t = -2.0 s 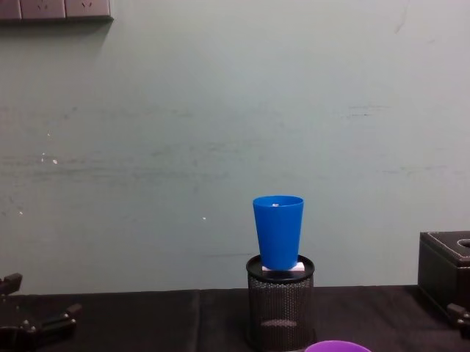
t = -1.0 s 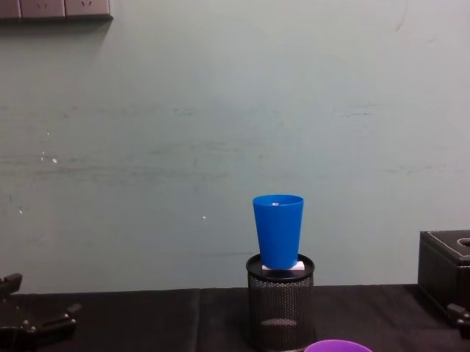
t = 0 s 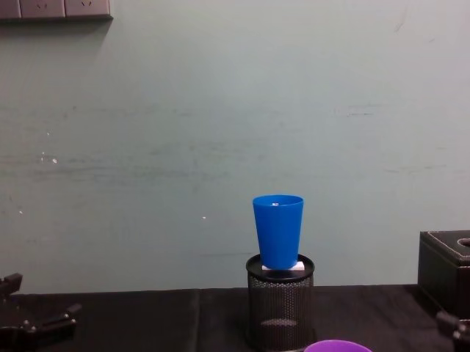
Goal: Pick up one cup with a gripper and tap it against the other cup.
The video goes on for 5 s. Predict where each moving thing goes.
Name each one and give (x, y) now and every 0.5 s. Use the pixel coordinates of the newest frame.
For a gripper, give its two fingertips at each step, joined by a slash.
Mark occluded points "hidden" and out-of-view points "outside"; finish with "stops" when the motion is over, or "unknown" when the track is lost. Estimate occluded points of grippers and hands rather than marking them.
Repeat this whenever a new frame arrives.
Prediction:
purple cup: (337, 351) (337, 351) (337, 351) (332, 351) (329, 351) (329, 351) (329, 351) (328, 345) (332, 309) (336, 275) (334, 262)
right gripper: (440, 319)/(469, 293) (444, 343)/(469, 315) (361, 351)/(413, 351) (317, 351)/(378, 345) (300, 351)/(352, 348) (300, 351)/(344, 351) (300, 351)/(344, 351) (298, 343)/(341, 341) (301, 298)/(345, 286) (303, 257)/(348, 237) (302, 245)/(346, 225)

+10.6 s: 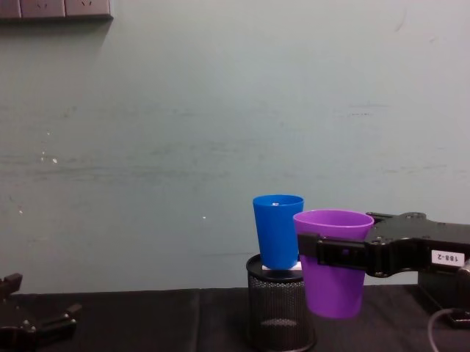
purple cup: (333, 262) (329, 263) (322, 263) (303, 257) (298, 251) (297, 244) (295, 237) (294, 228) (293, 221) stops
right gripper: (301, 243)/(345, 224) (297, 245)/(341, 226) (290, 245)/(334, 226) (272, 241)/(317, 224) (268, 234)/(312, 219) (268, 228)/(310, 213) (267, 220)/(309, 207) (267, 212)/(307, 199) (265, 204)/(306, 193) stops

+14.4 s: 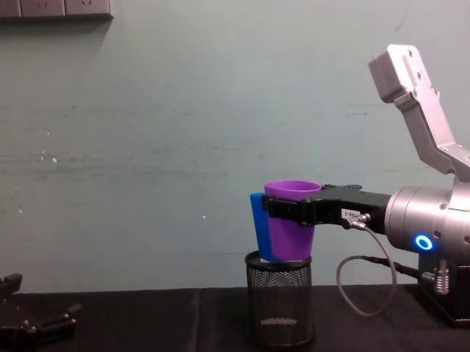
purple cup: (292, 219) (287, 228) (297, 271) (319, 326) (329, 351) (337, 351) stops
right gripper: (264, 202)/(305, 191) (258, 212)/(301, 197) (263, 254)/(312, 235) (285, 316)/(336, 291) (294, 347)/(347, 322) (301, 351)/(354, 336) (301, 351)/(355, 342) (297, 351)/(357, 339) (313, 330)/(377, 315) (342, 294)/(407, 279) (370, 258)/(438, 242)

